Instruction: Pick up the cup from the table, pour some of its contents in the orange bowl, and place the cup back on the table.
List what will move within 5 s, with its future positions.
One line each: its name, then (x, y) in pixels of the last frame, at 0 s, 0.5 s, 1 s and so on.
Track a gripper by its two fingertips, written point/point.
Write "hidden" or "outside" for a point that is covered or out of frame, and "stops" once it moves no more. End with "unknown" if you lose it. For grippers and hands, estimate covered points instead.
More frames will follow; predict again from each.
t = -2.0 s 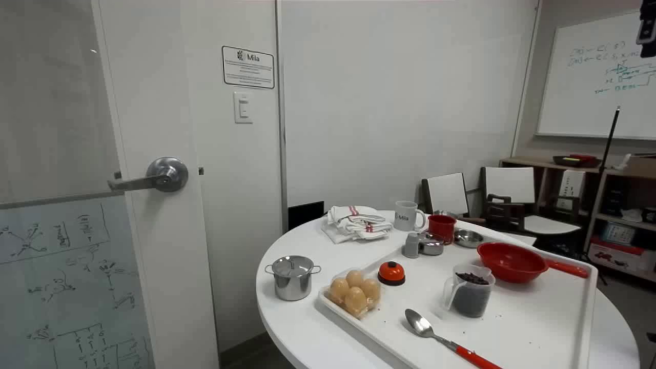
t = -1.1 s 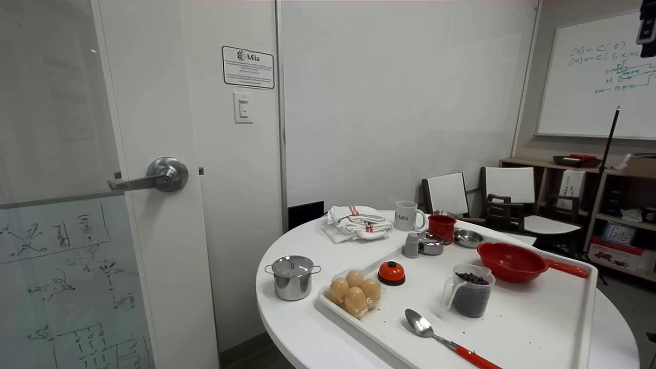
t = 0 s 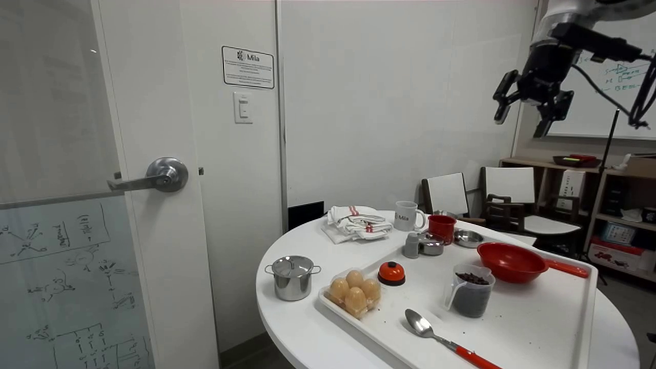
clear measuring cup with dark contents: (470, 291) (470, 291) (470, 291) (470, 291) (470, 291) (470, 291) (470, 291) (465, 285) (468, 269) (485, 251) (490, 239)
gripper: (536, 138)/(500, 125) (496, 184)/(455, 172) (497, 194)/(457, 182) (508, 216)/(466, 205) (500, 249)/(452, 238) (488, 272)/(441, 261) (475, 285)/(435, 271) (458, 287)/(440, 280) (456, 275)/(445, 270) (482, 247)/(472, 243) (486, 233)/(476, 228)

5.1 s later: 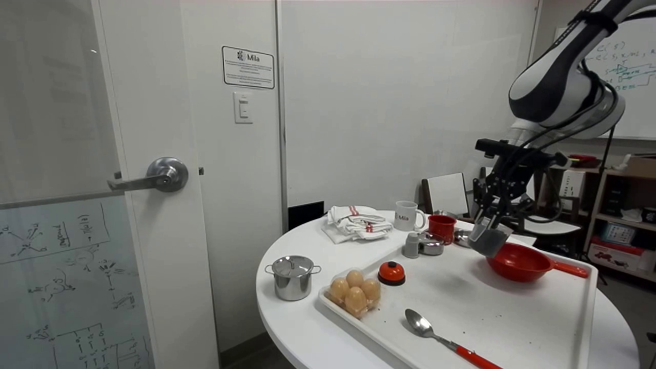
clear measuring cup with dark contents: (489, 237) (505, 237) (509, 241) (510, 243) (505, 236) (505, 224) (502, 221) (504, 235) (503, 226) (502, 233) (495, 257)
gripper: (488, 229)/(478, 224) (509, 226)/(499, 221) (520, 229)/(509, 224) (522, 232)/(510, 227) (509, 222)/(500, 218) (510, 206)/(503, 203) (508, 202)/(502, 200) (508, 218)/(500, 215) (505, 214)/(495, 210) (508, 221)/(496, 218) (495, 251)/(482, 248)

